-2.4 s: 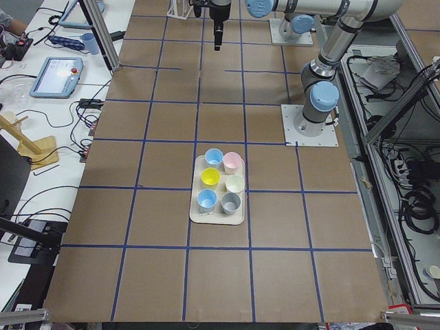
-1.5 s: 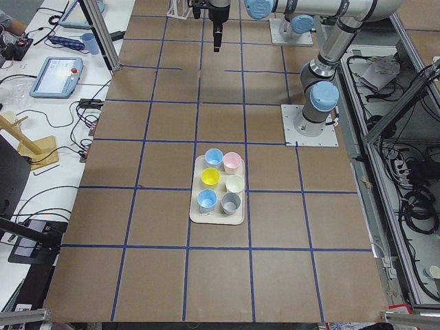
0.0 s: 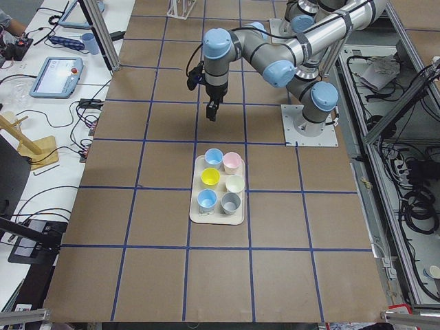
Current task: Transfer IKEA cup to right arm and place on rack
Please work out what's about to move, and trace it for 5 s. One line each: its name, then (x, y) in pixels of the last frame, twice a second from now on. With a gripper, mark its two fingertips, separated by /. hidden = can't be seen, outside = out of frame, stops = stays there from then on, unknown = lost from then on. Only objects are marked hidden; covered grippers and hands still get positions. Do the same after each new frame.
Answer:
pink cup: (232, 163) (232, 163) (232, 163) (232, 163) (232, 163) (233, 162) (234, 160) hidden hidden (225, 20) (222, 10)
robot's left gripper: (213, 121)/(220, 104) (217, 149)/(228, 133) (225, 163)/(236, 147) (225, 170)/(235, 155) (228, 169)/(235, 159) (230, 167)/(232, 163) (231, 164)/(231, 163) (236, 137)/(236, 137) (235, 79)/(235, 78) (228, 34)/(227, 34) (224, 17)/(224, 17)
robot's right gripper: outside outside outside outside outside outside outside outside outside outside/(224, 0) outside/(224, 3)

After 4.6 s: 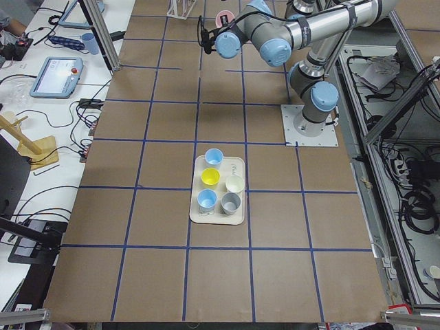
pink cup: (225, 20) (222, 9) (220, 3) (221, 1) hidden hidden hidden hidden hidden hidden hidden
robot's left gripper: (227, 31)/(227, 31) (224, 15)/(224, 15) (224, 7)/(224, 6) (226, 3)/(226, 3) (228, 2)/(228, 1) (228, 1)/(228, 0) outside (230, 4)/outside (229, 14)/outside (230, 35)/(226, 13) (225, 50)/(225, 32)
robot's right gripper: outside/(224, 1) outside/(224, 3) outside/(223, 4) outside/(224, 3) outside/(225, 1) outside outside outside outside outside outside

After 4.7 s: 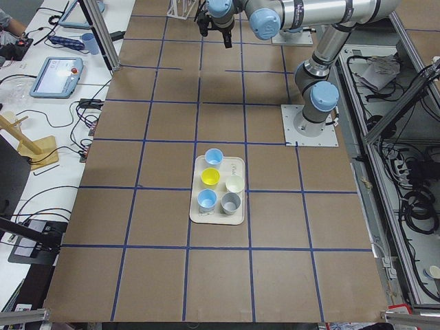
robot's left gripper: (229, 44)/(226, 23) (222, 52)/(223, 36) (214, 53)/(213, 38) (210, 52)/(208, 38) (209, 52)/(207, 37) (205, 52)/(204, 37) (204, 53)/(203, 39) (206, 55)/(205, 42) stops

